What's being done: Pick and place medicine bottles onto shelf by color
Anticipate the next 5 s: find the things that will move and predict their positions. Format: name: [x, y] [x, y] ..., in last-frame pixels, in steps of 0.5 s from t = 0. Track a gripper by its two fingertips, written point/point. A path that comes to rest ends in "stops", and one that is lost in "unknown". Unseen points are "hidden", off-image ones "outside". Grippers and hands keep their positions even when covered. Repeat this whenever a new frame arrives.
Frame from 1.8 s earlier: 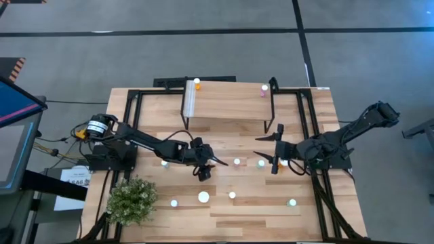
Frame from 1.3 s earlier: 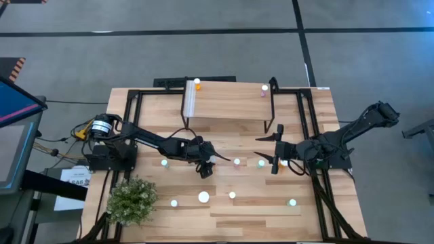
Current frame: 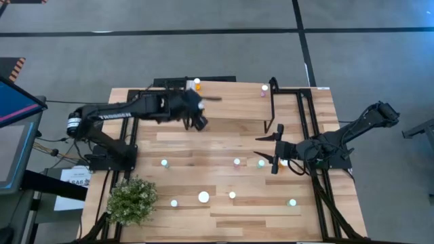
small orange medicine bottle: [201, 108] hidden hidden hidden hidden hidden [197, 94] stops
robot's left gripper: [199, 104]/[203, 108] [196, 94]/[199, 98] [195, 89]/[199, 92] [196, 89]/[200, 92] [192, 85]/[200, 91] [193, 92]/[200, 100] [195, 128]/[200, 138] [196, 151]/[200, 161] stops

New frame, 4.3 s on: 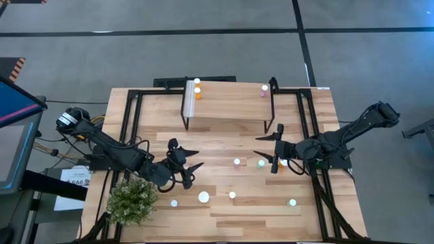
robot's right gripper: [254, 151]/[256, 139] [254, 151]/[256, 139] [254, 151]/[256, 139] [254, 151]/[256, 139] [253, 151]/[256, 139] [251, 163]/[252, 151] [240, 164]/[241, 154] [235, 163]/[238, 153] [236, 163]/[238, 153] [251, 159]/[253, 149] [260, 167]/[261, 156]

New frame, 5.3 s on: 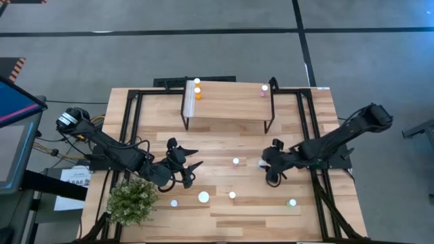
green medicine bottle: [260, 165] [261, 164] [261, 164] [259, 162] [257, 144] [260, 121] [266, 103] stops
robot's left gripper: [198, 151]/[203, 161] [198, 151]/[203, 161] [198, 151]/[203, 161] [198, 151]/[203, 161] [199, 152]/[203, 161] [199, 150]/[203, 159] [199, 150]/[204, 160] [199, 150]/[204, 160] [200, 152]/[204, 162] [202, 161]/[204, 171] [202, 162]/[204, 172]
robot's right gripper: [259, 167]/[261, 157] [260, 166]/[261, 159] [260, 164]/[261, 160] [258, 164]/[259, 160] [253, 150]/[254, 145] [262, 111]/[265, 107] [263, 104]/[266, 101] stops

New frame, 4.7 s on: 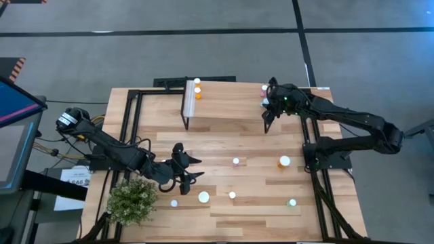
robot's right gripper: [262, 105]/[265, 101] [262, 105]/[265, 101] [261, 104]/[265, 100] [262, 105]/[266, 101] [262, 105]/[265, 101] [261, 104]/[265, 99] [261, 105]/[265, 100] [259, 101]/[264, 96] [266, 98]/[271, 93] [264, 113]/[268, 107] [273, 129]/[274, 124]

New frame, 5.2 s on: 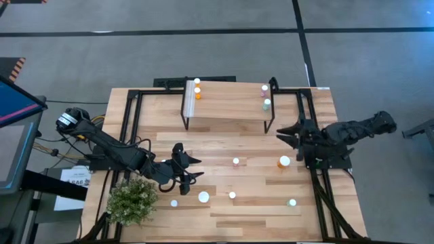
pink medicine bottle: [235, 163] [235, 163] [235, 163] [235, 163] [235, 163] [235, 162] [235, 162] [235, 160] [231, 150] hidden hidden
robot's left gripper: [202, 162]/[204, 172] [202, 162]/[204, 172] [221, 160]/[224, 169] [231, 158]/[234, 167] [233, 157]/[235, 165] [233, 156]/[236, 168] [237, 157]/[239, 169] [237, 159]/[239, 164] [235, 150]/[237, 155] [211, 113]/[214, 117] [200, 102]/[203, 105]

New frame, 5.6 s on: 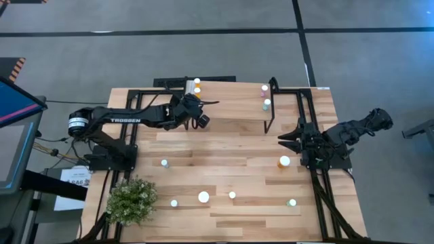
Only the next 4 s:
robot's left gripper: [198, 102]/[202, 105] [200, 99]/[203, 102] [200, 98]/[204, 101] [195, 100]/[199, 103] [195, 100]/[199, 103] [195, 100]/[200, 103] [195, 93]/[202, 99] [181, 95]/[187, 104] [181, 123]/[183, 133]

